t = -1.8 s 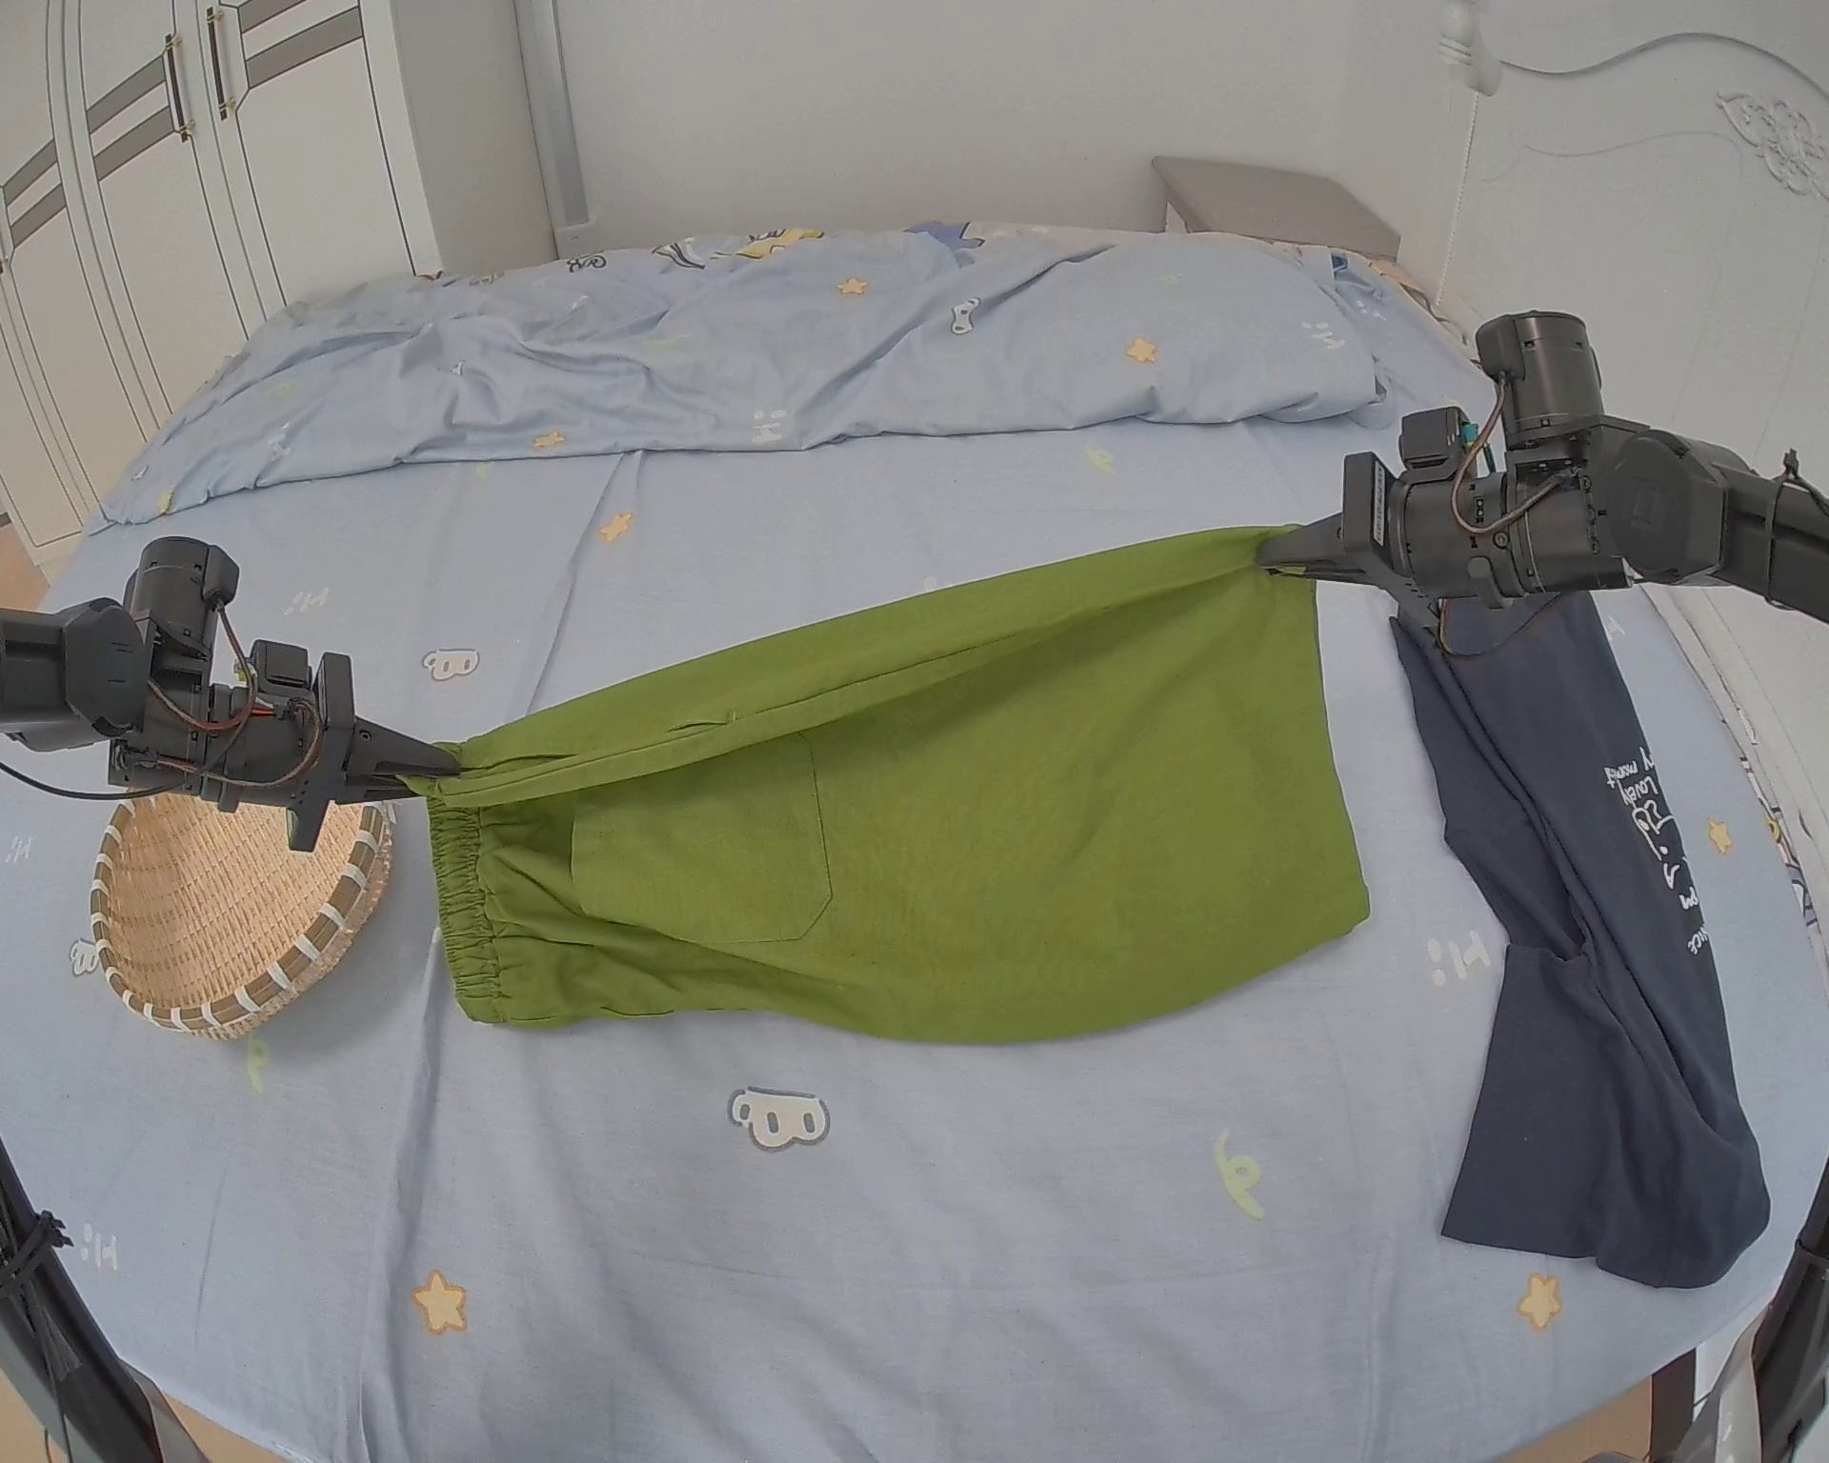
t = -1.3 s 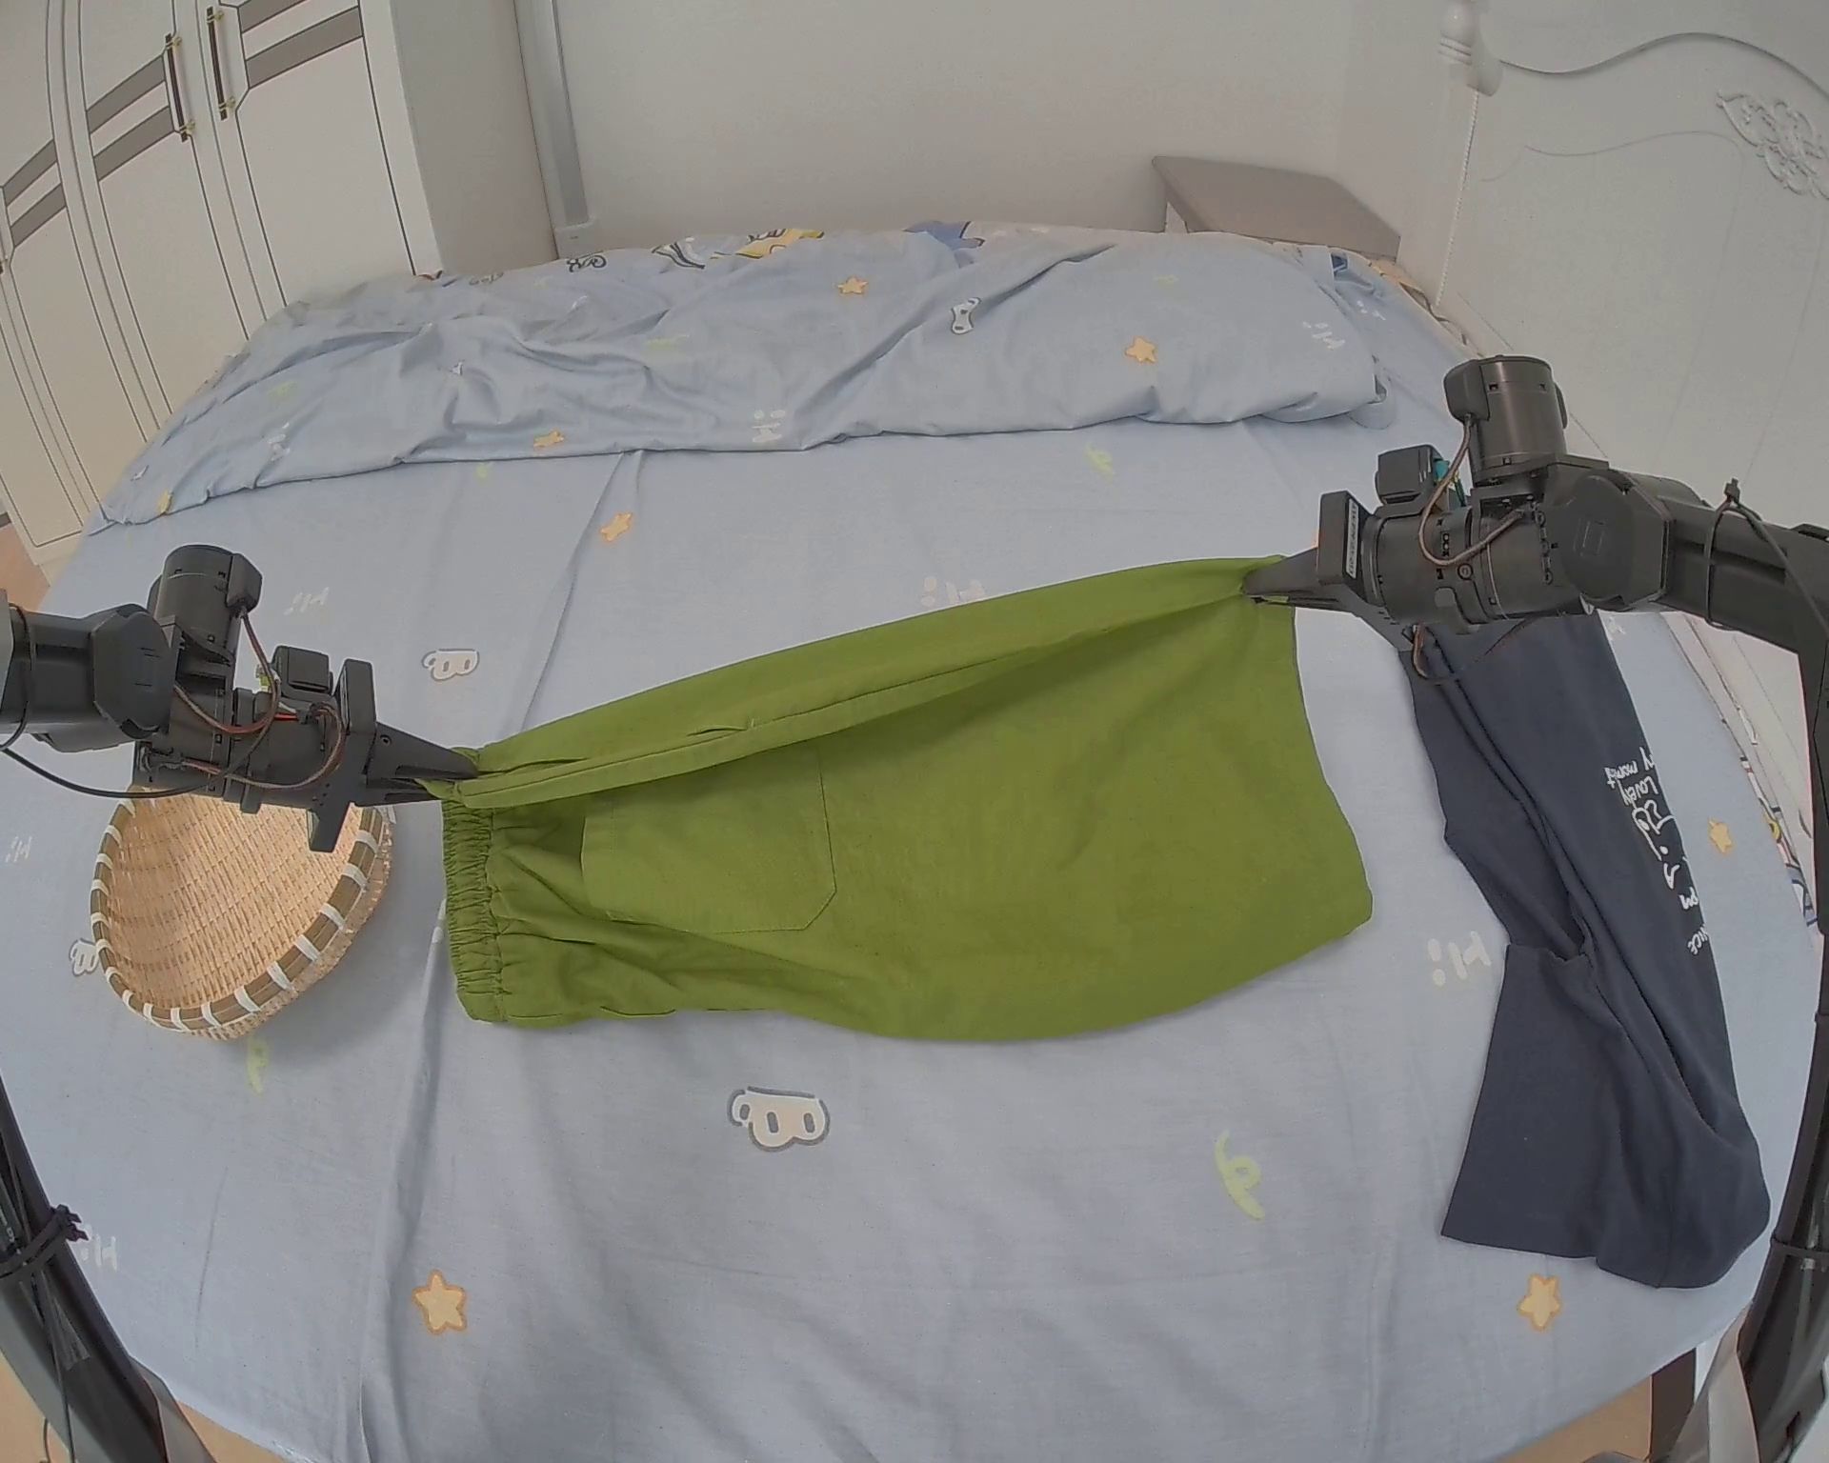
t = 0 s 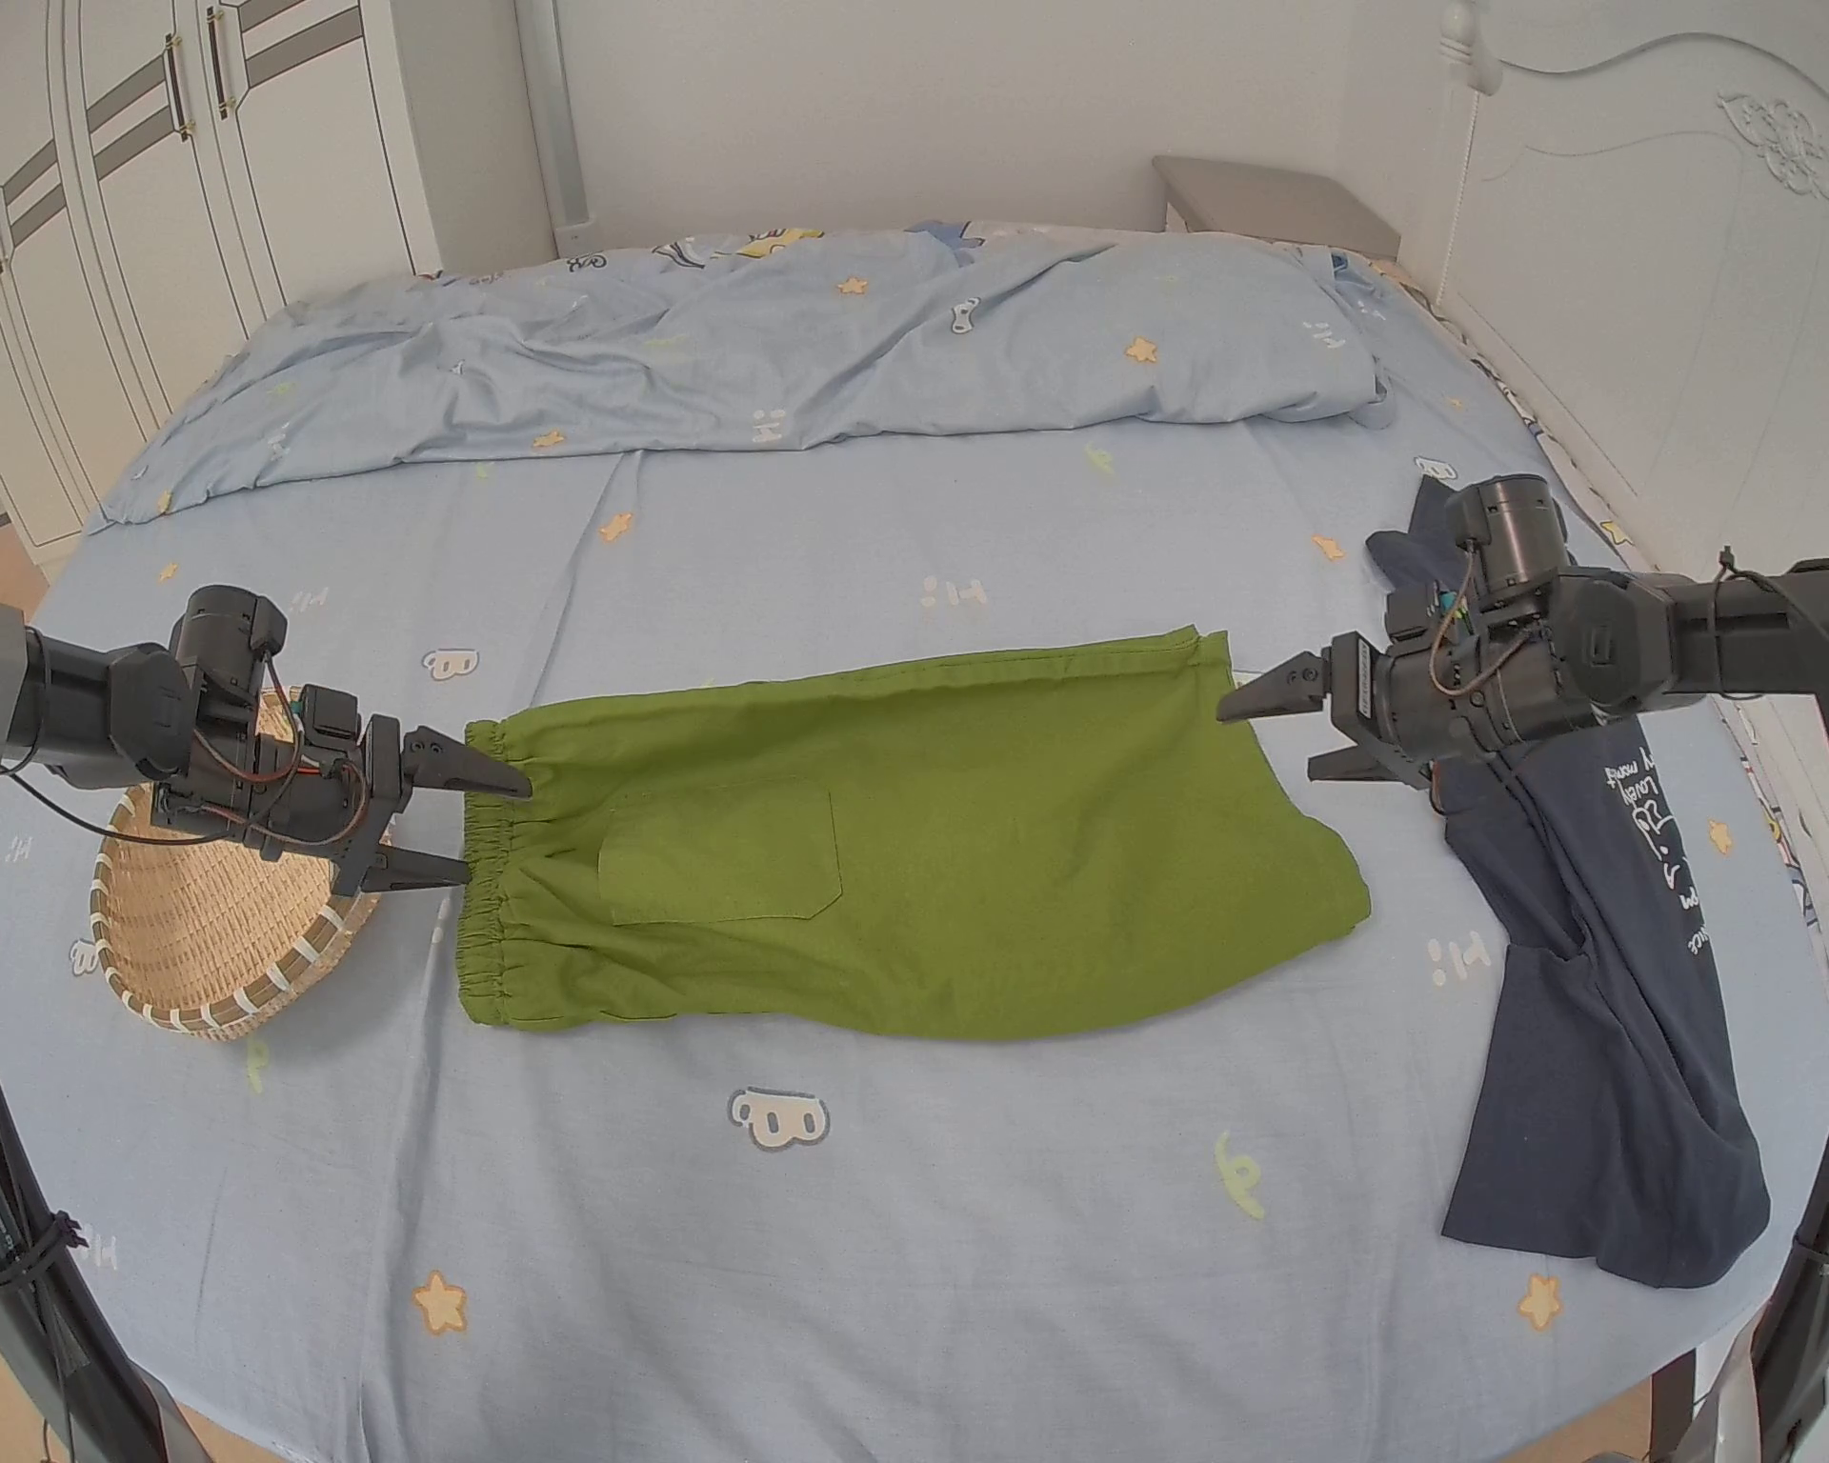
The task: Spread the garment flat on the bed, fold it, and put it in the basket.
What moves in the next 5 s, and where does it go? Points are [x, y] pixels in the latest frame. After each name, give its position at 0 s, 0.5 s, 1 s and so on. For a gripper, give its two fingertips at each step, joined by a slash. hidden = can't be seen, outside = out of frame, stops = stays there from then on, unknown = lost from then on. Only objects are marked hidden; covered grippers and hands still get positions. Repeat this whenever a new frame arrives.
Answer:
robot's left gripper: [461, 863]/[517, 781] [453, 927]/[515, 872] [496, 940]/[559, 893] [510, 928]/[568, 865] [544, 906]/[551, 894] [526, 864]/[533, 851] stops
robot's right gripper: [1215, 715]/[1302, 766] [1301, 697]/[1376, 755] [1305, 692]/[1380, 751] [1306, 694]/[1381, 752] [1314, 689]/[1389, 746] [1308, 782]/[1384, 825] [1273, 839]/[1343, 882] [1263, 877]/[1316, 931] [1262, 868]/[1305, 934] [1288, 897]/[1300, 914] [1298, 906]/[1302, 911]

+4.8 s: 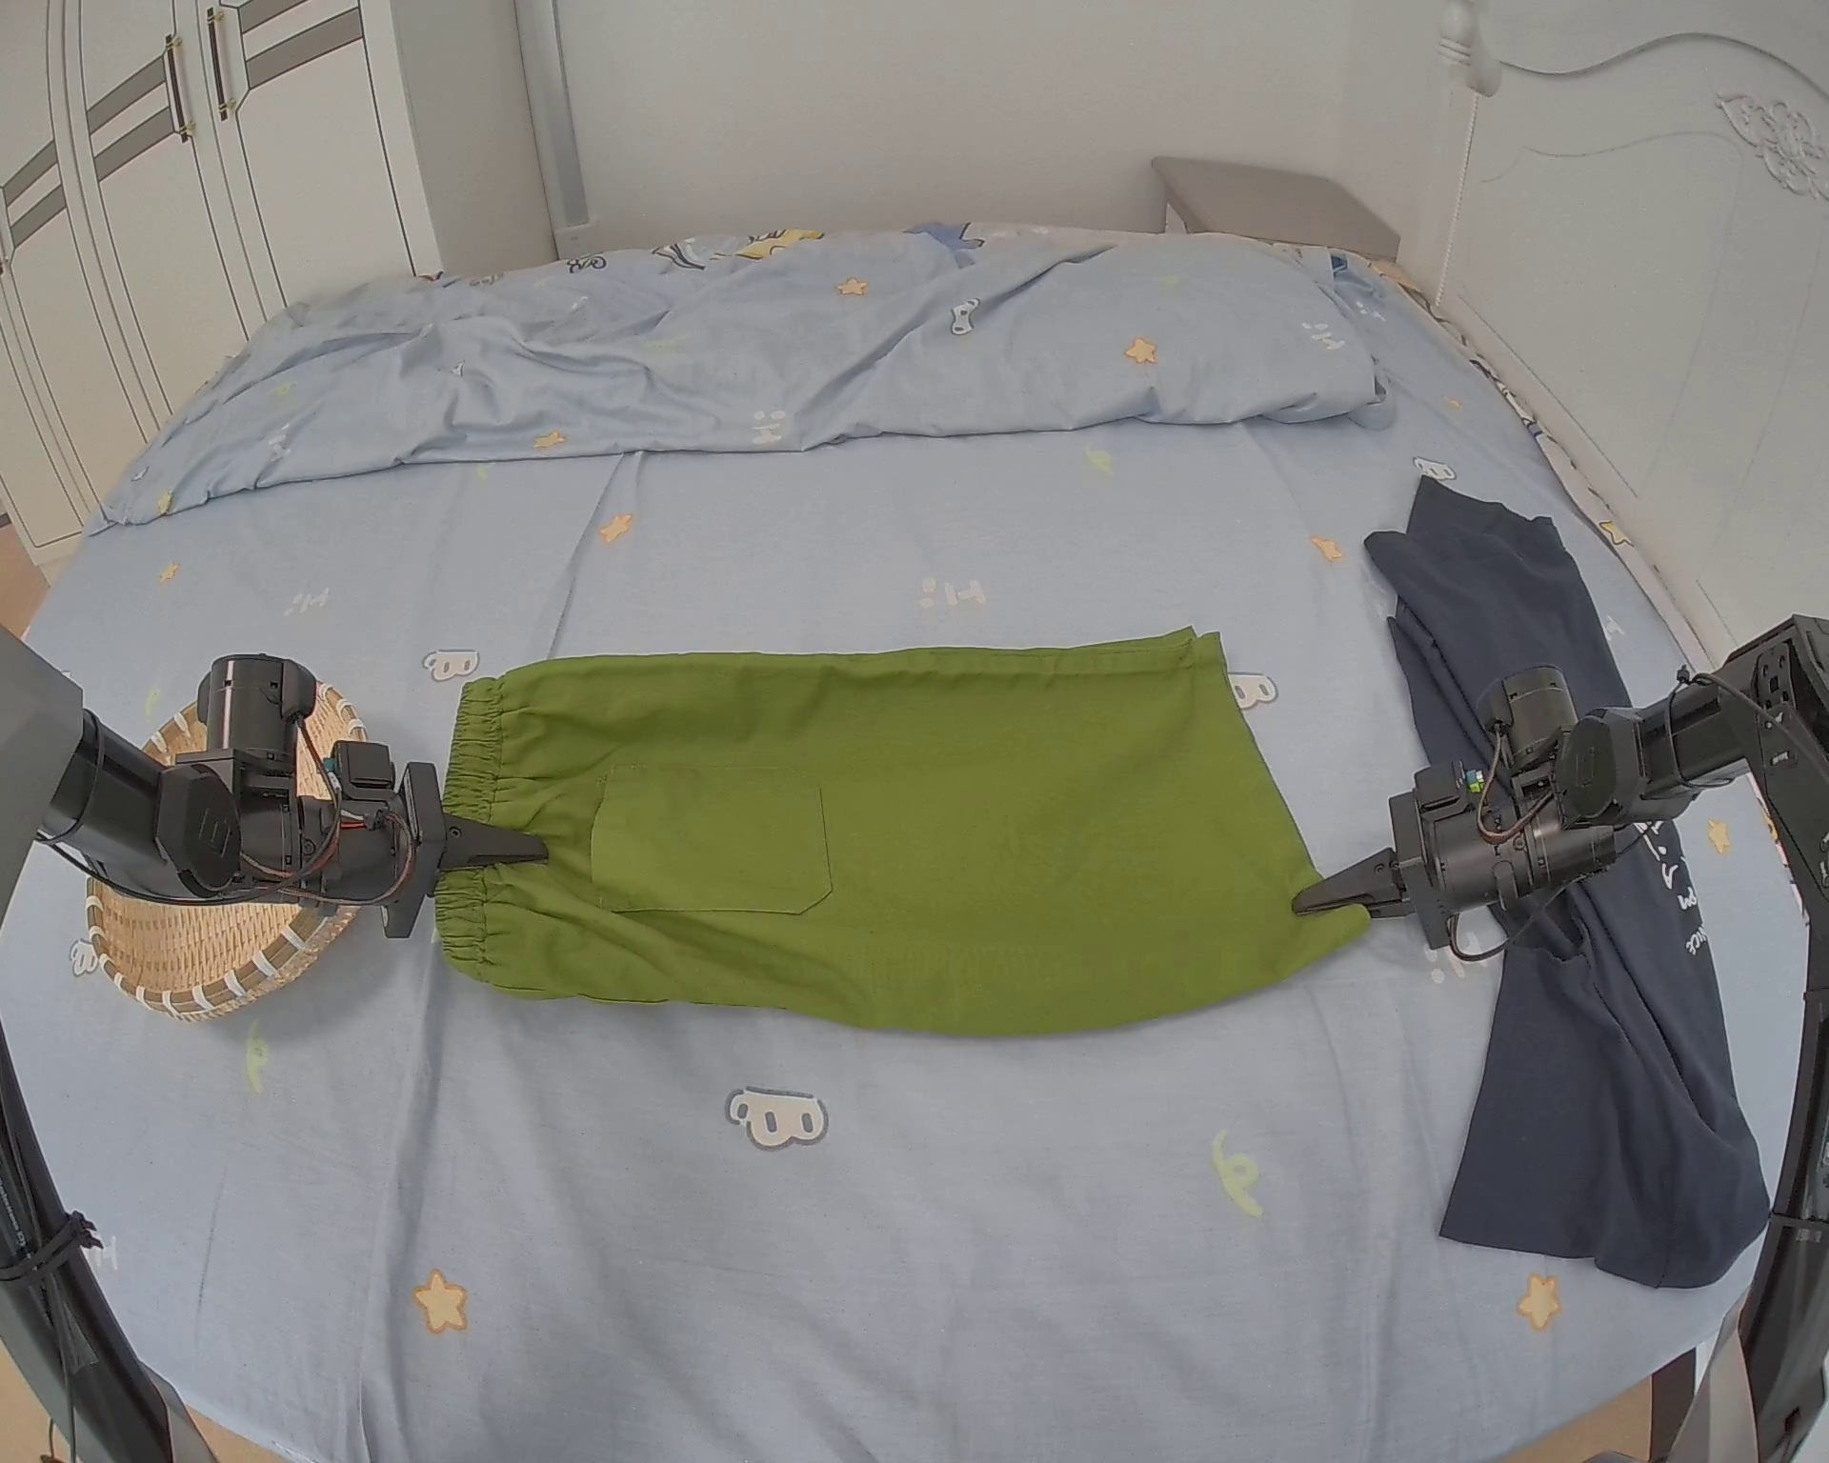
green shorts: [892, 832] [895, 905] [892, 1012] [880, 1171] [837, 1202] [788, 1198] [740, 1189] [809, 1172] [875, 1179] [935, 1196] [959, 1210]
robot's left gripper: [524, 855]/[531, 842] [513, 877]/[520, 863] [455, 1021]/[463, 1011] [424, 1198]/[432, 1191] [411, 1198]/[420, 1191] [306, 1158]/[319, 1154] [287, 1079]/[303, 1076] [460, 1053]/[484, 1055] [720, 1110]/[751, 1120] [921, 1190]/[956, 1199] [970, 1209]/[1173, 1236]
robot's right gripper: [1295, 904]/[1299, 910] [1326, 894]/[1329, 899] [1369, 1117]/[1372, 1121] [1357, 1292]/[1360, 1292] [1347, 1264]/[1384, 1268] [1412, 979]/[1476, 993] [1401, 945]/[1470, 950] [1396, 949]/[1466, 956] [1384, 960]/[1455, 968] [1371, 967]/[1444, 978] [1366, 976]/[1440, 986]

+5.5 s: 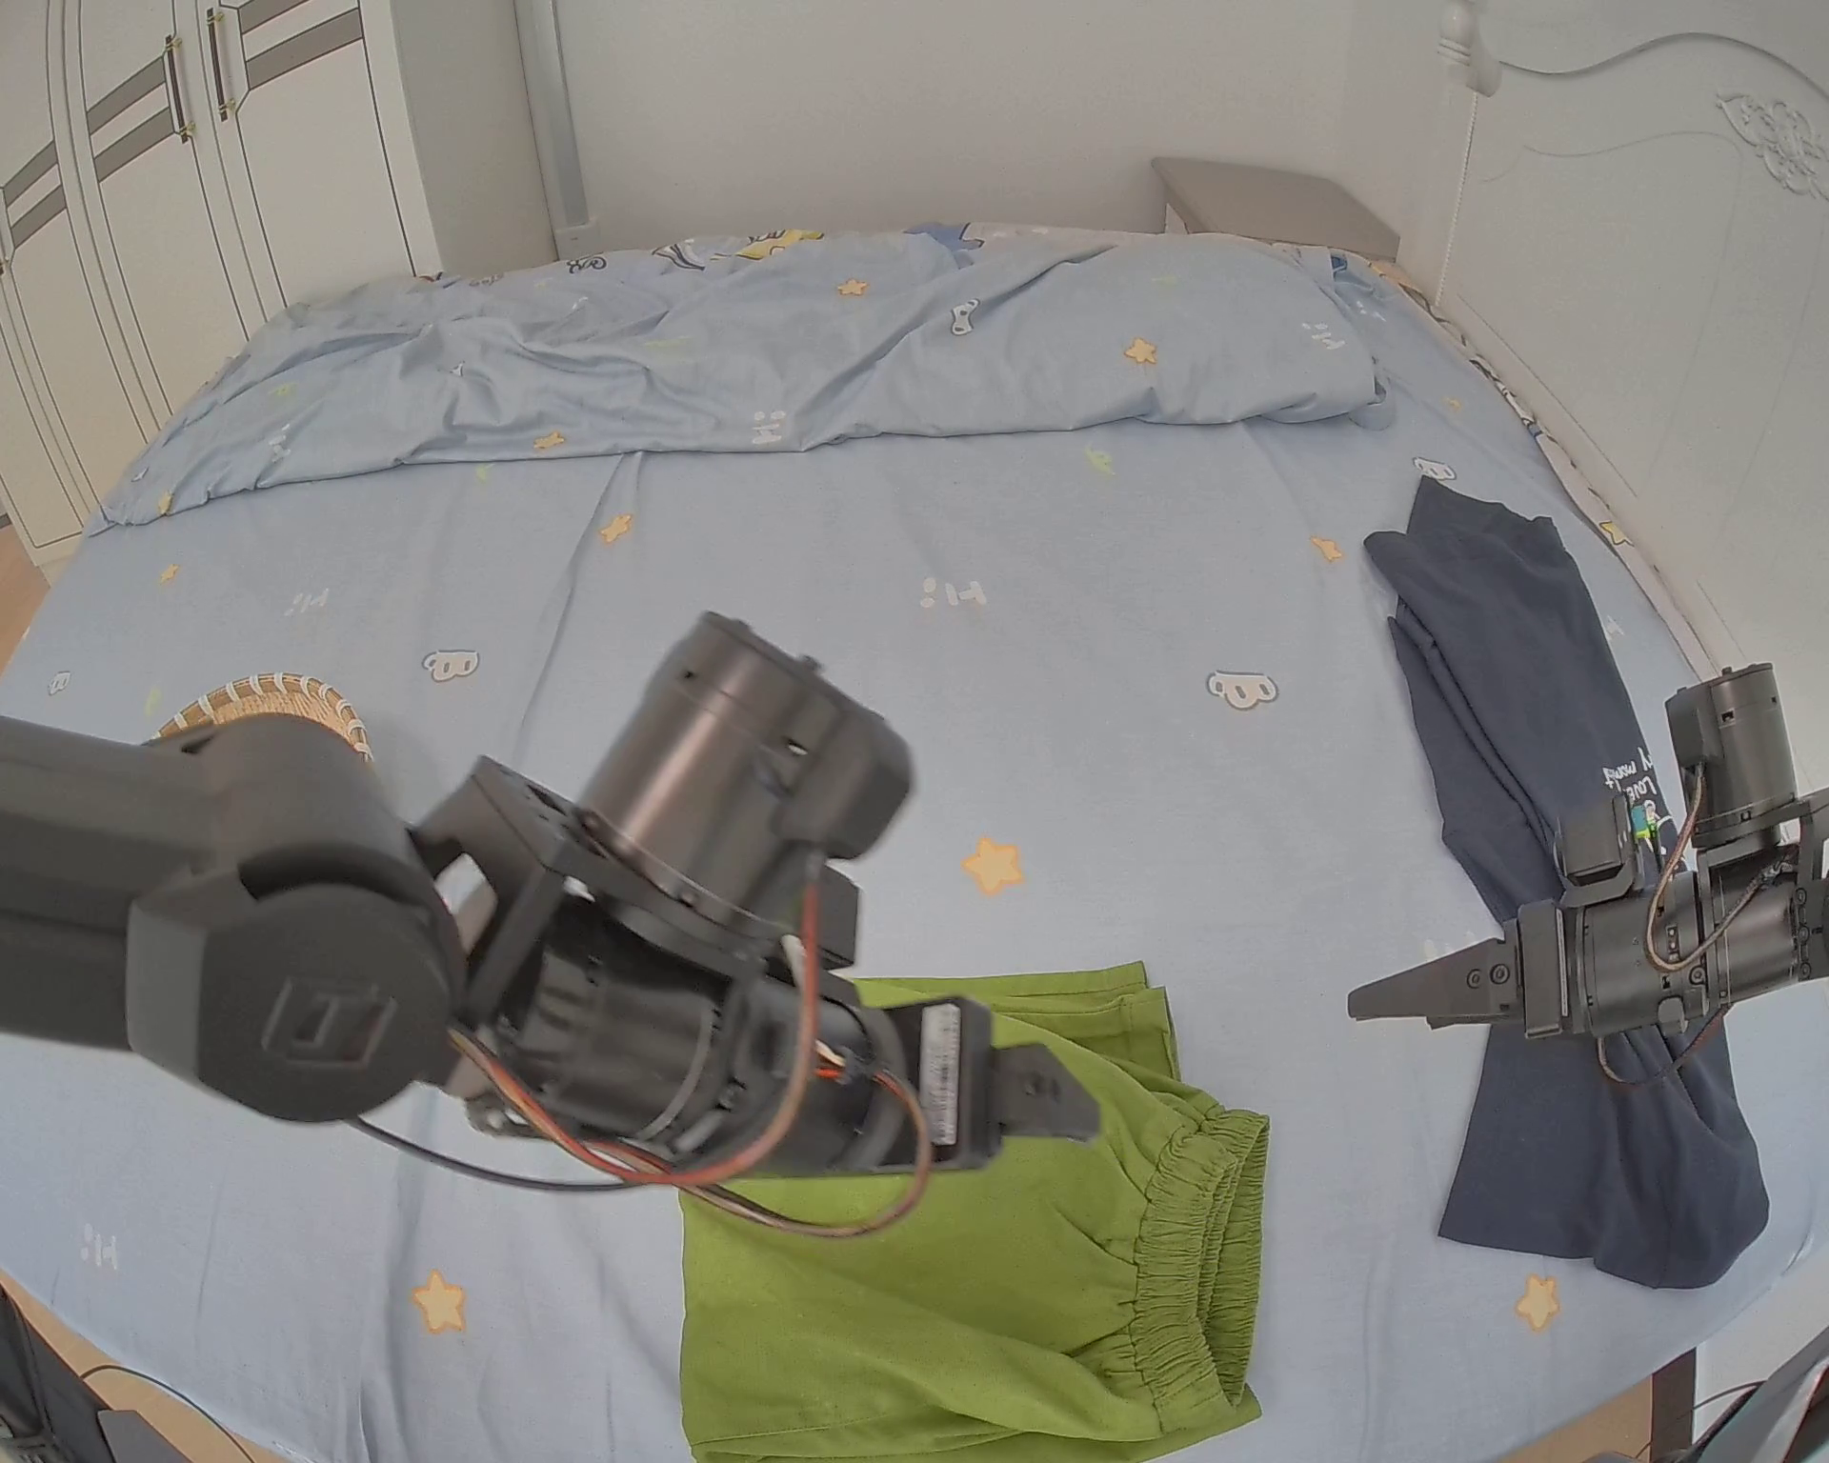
green shorts: [966, 1223] [966, 1223] [966, 1223] [974, 1221] [957, 1199] [832, 1092] [693, 999] [672, 977] [677, 989] [697, 1014] [681, 879]
round wicker basket: [232, 846] [232, 846] [232, 846] [232, 846] [232, 846] [232, 846] [239, 846] [277, 849] [374, 860] [457, 874] [460, 877]
robot's left gripper: [874, 1131]/[1088, 1111] [642, 1149]/[759, 1134] [685, 1230]/[790, 1220] [803, 1275]/[915, 1261] [849, 1245]/[859, 1242] [716, 1068]/[727, 1062] [612, 938]/[622, 933] [602, 915]/[612, 910] [604, 932]/[615, 927] [642, 968]/[652, 966] [667, 820]/[678, 819]
robot's right gripper: [1347, 1004]/[1421, 1007] [1305, 1078]/[1379, 1058] [1323, 1068]/[1392, 1045] [1335, 1046]/[1403, 1027] [1336, 1039]/[1404, 1024] [1361, 905]/[1425, 928] [1367, 870]/[1431, 904] stops

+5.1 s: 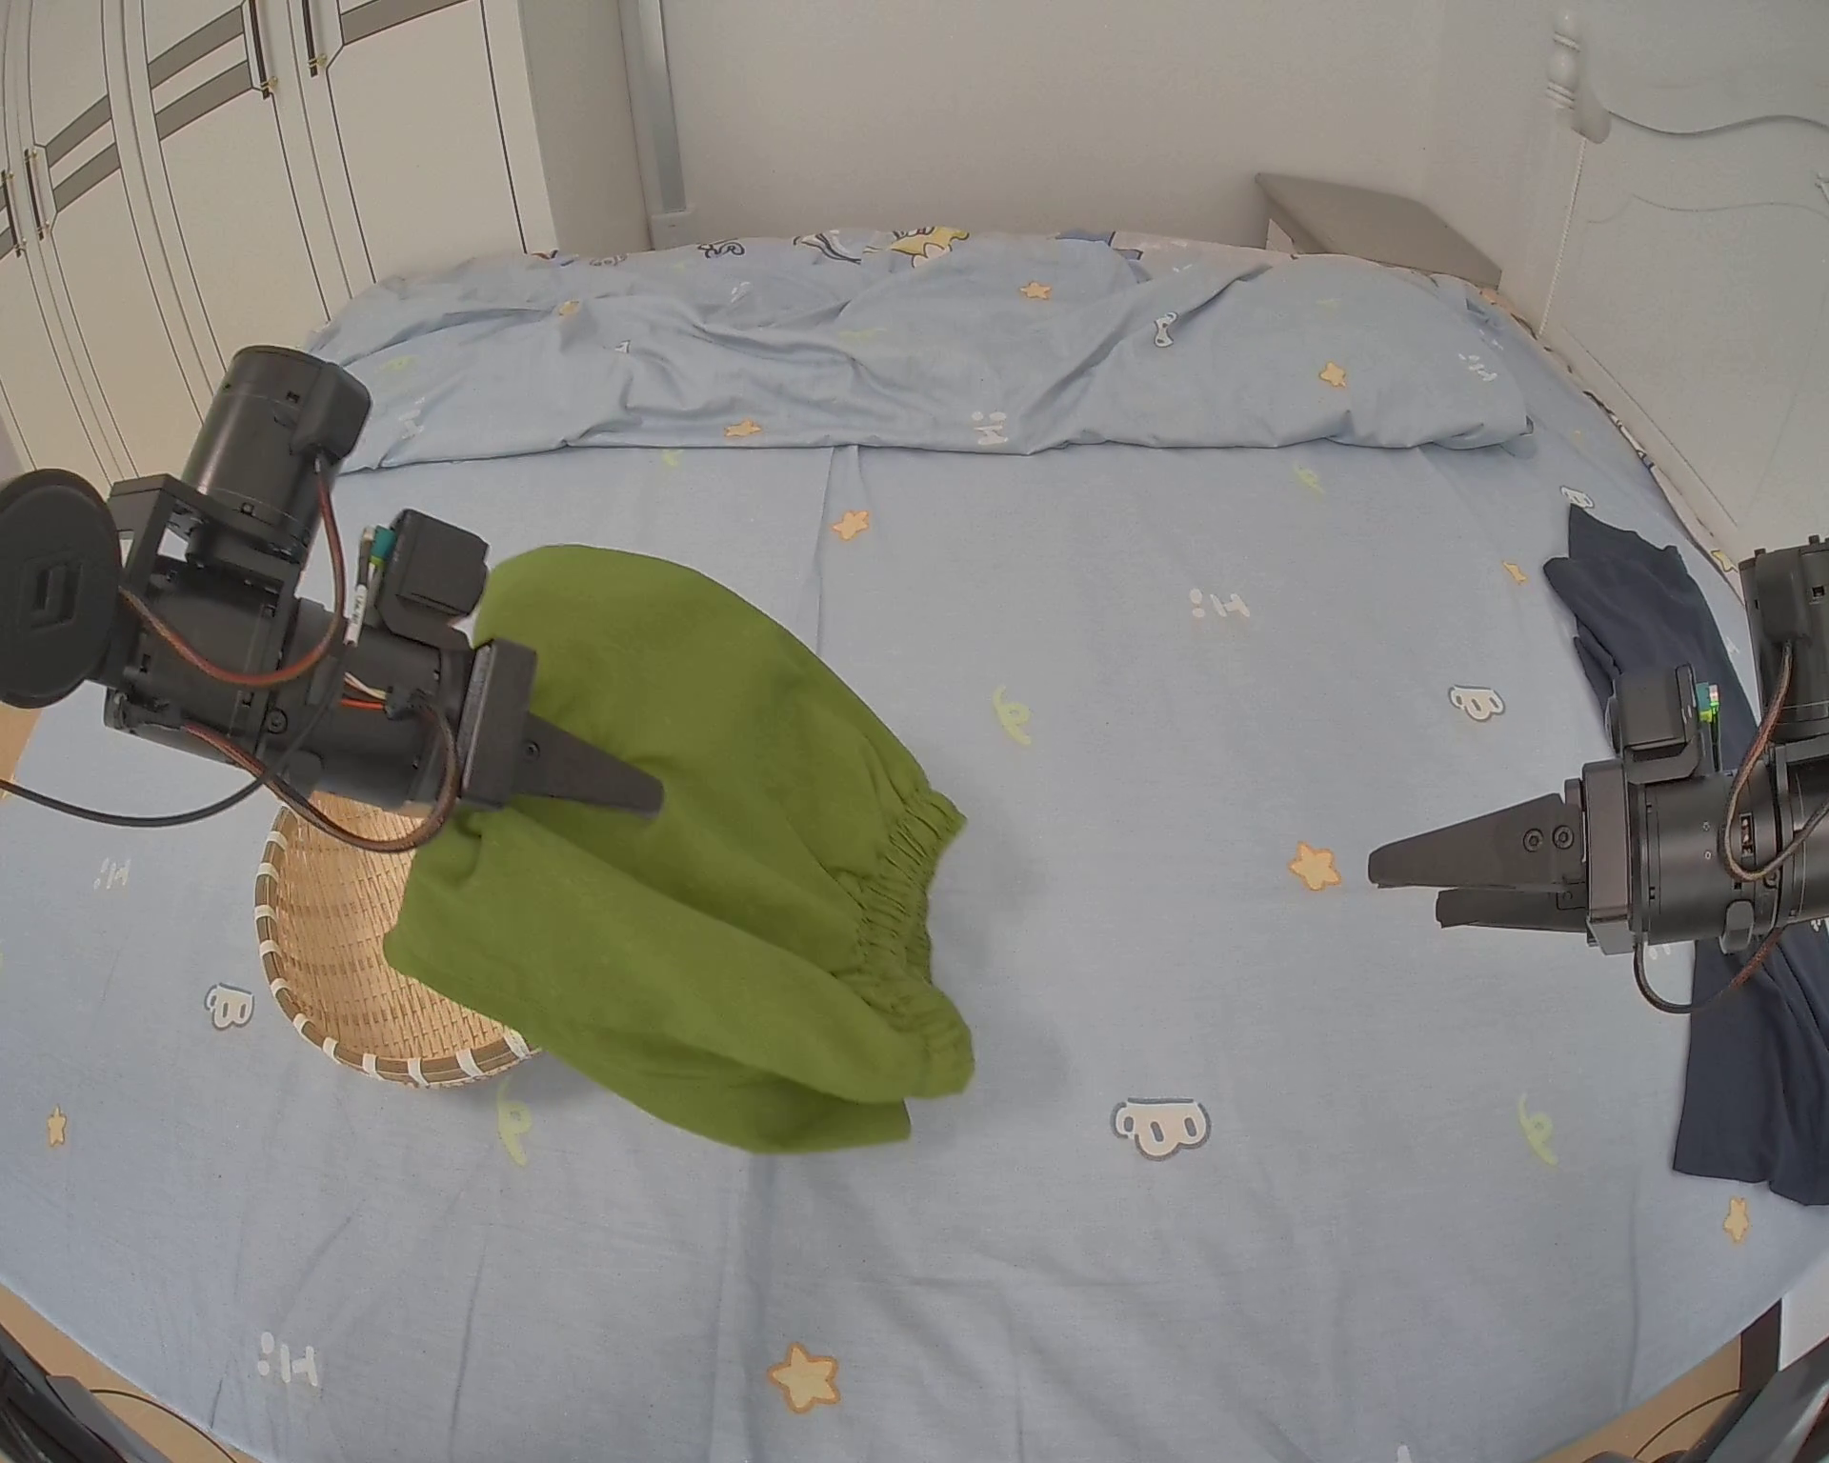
green shorts: [677, 851] [509, 689] [480, 783] [492, 885] [494, 903] stops
robot's left gripper: [635, 775]/[646, 774] [447, 573]/[455, 568] [391, 681]/[399, 675] [382, 890]/[390, 883] [431, 931]/[439, 924] [370, 968]/[464, 876] [245, 979]/[350, 878] [156, 1066]/[234, 1001] [147, 1273]/[213, 1327] [59, 1221]/[172, 1277] [77, 1227]/[202, 1291]
robot's right gripper: [1368, 868]/[1433, 902] [1370, 866]/[1434, 900] [1371, 867]/[1435, 901] [1360, 890]/[1423, 917] [1356, 896]/[1420, 922] [1355, 896]/[1419, 922] [1380, 897]/[1437, 918] [1480, 1092]/[1533, 1057] [1625, 1320]/[1668, 1222] [1653, 1362]/[1723, 1249] [1738, 1213]/[1821, 1164]

